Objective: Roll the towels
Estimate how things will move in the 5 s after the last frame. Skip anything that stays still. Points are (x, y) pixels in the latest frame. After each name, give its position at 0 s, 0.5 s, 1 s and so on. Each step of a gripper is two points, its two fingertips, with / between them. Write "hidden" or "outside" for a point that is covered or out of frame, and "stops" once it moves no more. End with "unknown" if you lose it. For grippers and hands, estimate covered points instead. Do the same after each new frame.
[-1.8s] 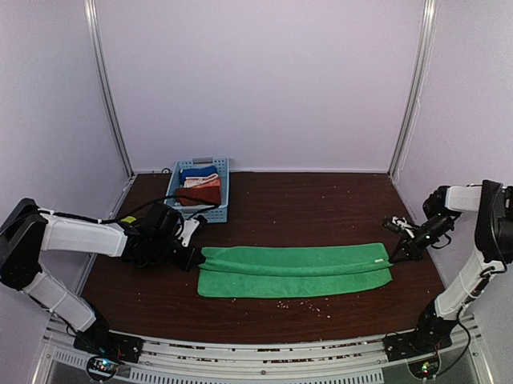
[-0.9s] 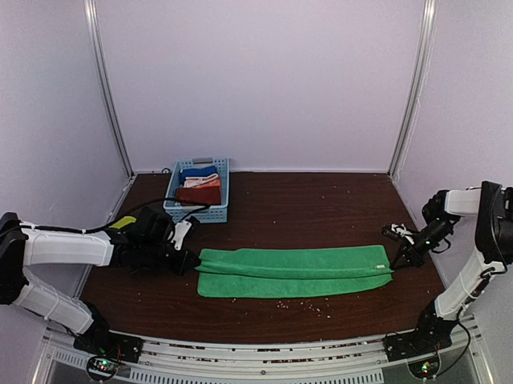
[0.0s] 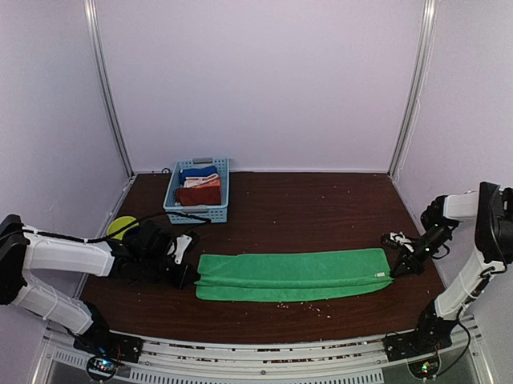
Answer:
green towel: (293, 276) (293, 278) (293, 278) (292, 277) (289, 277) (288, 275) (287, 274) (288, 265) stops
robot's left gripper: (199, 277)/(199, 277) (196, 285)/(202, 288) (198, 257)/(208, 262) (212, 260)/(215, 261) (203, 257)/(205, 258) (203, 251)/(205, 252) (199, 257)/(199, 257) (197, 252)/(198, 252) (195, 238)/(204, 241) (211, 267)/(216, 270) (212, 272)/(216, 275)
robot's right gripper: (392, 276)/(392, 276) (392, 283)/(392, 281) (394, 264)/(394, 257) (374, 237)/(377, 233) (375, 247)/(378, 244) (371, 237)/(375, 233) (373, 258)/(376, 254) (367, 242)/(371, 238) (378, 235)/(384, 230) (378, 255)/(386, 249) (376, 257)/(383, 252)

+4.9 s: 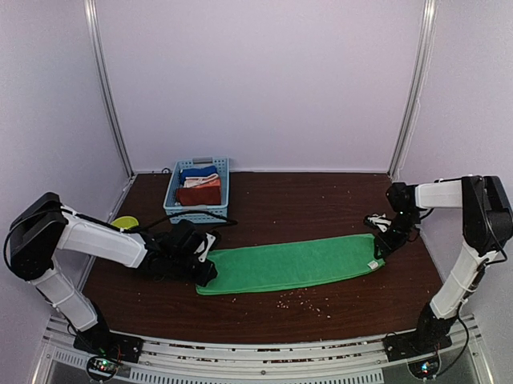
green towel: (288, 265) (295, 261) (302, 258) (303, 256) (304, 254) (313, 250) (316, 249) (311, 251) (303, 254) (296, 256) (293, 257)
robot's left gripper: (211, 272)/(216, 274) (212, 271)/(217, 274) (209, 266)/(214, 268) (202, 269)/(207, 271) (206, 268)/(211, 271) (226, 264)/(230, 266) (234, 262)/(239, 264) (234, 262)/(238, 264) (235, 262)/(239, 264) stops
robot's right gripper: (376, 257)/(384, 252) (380, 253)/(381, 252) (389, 239)/(390, 239) (388, 227)/(389, 227) (383, 215)/(383, 215) (396, 209)/(397, 209) (385, 205)/(385, 204) (356, 216)/(356, 216) (326, 229)/(327, 228) (299, 239)/(300, 239) (280, 241)/(280, 241)

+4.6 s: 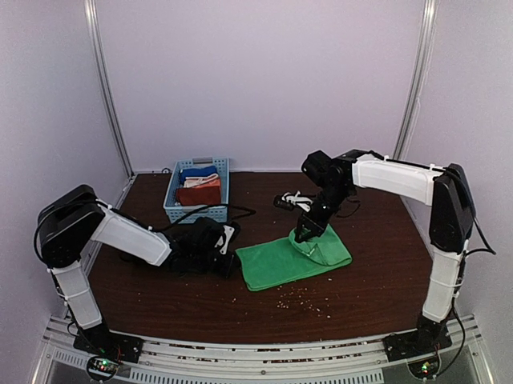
green towel: (296, 257) (293, 257) (288, 258) (282, 259) (277, 260) (274, 261) (269, 261) stops
robot's left gripper: (236, 264)/(241, 265) (236, 266)/(241, 267) (234, 269)/(238, 270) (233, 272)/(238, 272) (233, 272)/(237, 273) (206, 278)/(211, 278) (221, 278)/(221, 278) (221, 278)/(222, 278) (218, 280)/(219, 280) (203, 268)/(208, 268) (236, 247)/(247, 257)
robot's right gripper: (297, 241)/(298, 240) (277, 243)/(278, 243) (265, 253)/(266, 253) (255, 261)/(255, 261) (244, 263)/(244, 262) (243, 266)/(244, 266) (242, 252)/(242, 251) (235, 250)/(235, 250) (230, 268)/(234, 265) (230, 256)/(236, 250) (289, 253)/(293, 249)

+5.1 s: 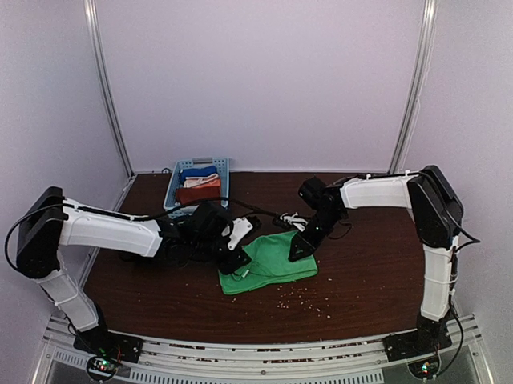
robot's left gripper: (240, 249)/(249, 260) (239, 257)/(242, 261) (214, 240)/(218, 244) (222, 240)/(227, 244) (240, 265)/(243, 268) (218, 259)/(226, 265) (221, 263)/(228, 263) (223, 277)/(229, 276) (229, 268)/(229, 268) (219, 283)/(224, 284) (218, 251)/(222, 251)
robot's right gripper: (291, 259)/(294, 256) (290, 261)/(293, 257) (291, 260)/(294, 257) (291, 260)/(294, 257) (291, 260)/(294, 257) (291, 259)/(294, 256) (296, 247)/(299, 243) (296, 248)/(299, 244) (299, 254)/(303, 250) (299, 254)/(303, 250) (294, 227)/(298, 222)

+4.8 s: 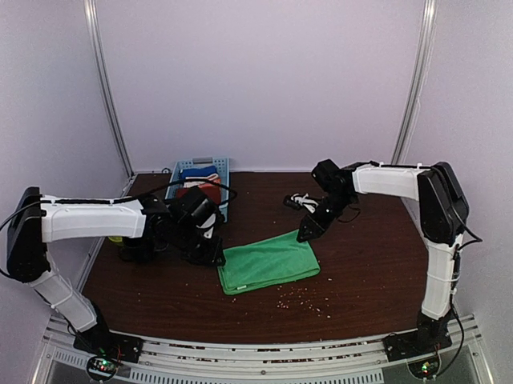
green towel: (269, 262) (269, 261) (274, 260) (283, 261) (288, 263) (291, 263) (296, 263) (299, 262) (298, 258) stops
robot's left gripper: (216, 262)/(224, 263) (221, 254)/(223, 255) (217, 247)/(224, 248) (252, 243)/(259, 247) (245, 265)/(251, 268) (255, 238)/(261, 240) (250, 220)/(258, 224) (269, 231)/(273, 233) (265, 231)/(269, 232) (261, 212)/(266, 214) (276, 184)/(291, 201)
robot's right gripper: (299, 240)/(303, 236) (294, 240)/(298, 236) (303, 238)/(307, 235) (327, 253)/(333, 247) (324, 250)/(329, 244) (332, 272)/(335, 268) (334, 249)/(338, 245) (299, 222)/(303, 221) (295, 229)/(299, 229) (303, 223)/(308, 223) (341, 163)/(358, 155)

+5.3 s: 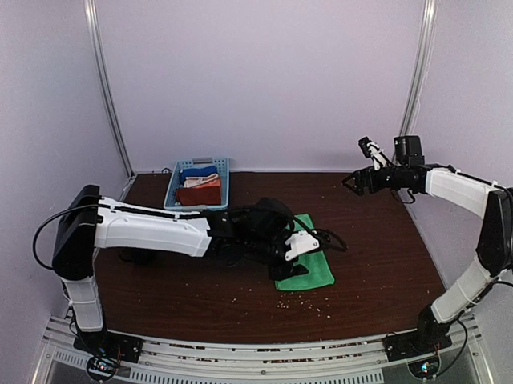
robot's left gripper: (302, 251)/(305, 271) (289, 276)/(290, 293) (291, 278)/(292, 291) (291, 283)/(291, 287) (293, 287)/(293, 288) (292, 287)/(292, 287) (291, 287)/(291, 287) (280, 281)/(284, 283) (262, 249)/(268, 262) (293, 285)/(291, 301) (296, 282)/(294, 292)
robot's right gripper: (343, 181)/(362, 174) (339, 189)/(349, 183) (337, 192)/(348, 187) (336, 201)/(346, 196) (356, 215)/(359, 202) (338, 279)/(336, 259) (310, 290)/(308, 276) (305, 287)/(305, 285) stops

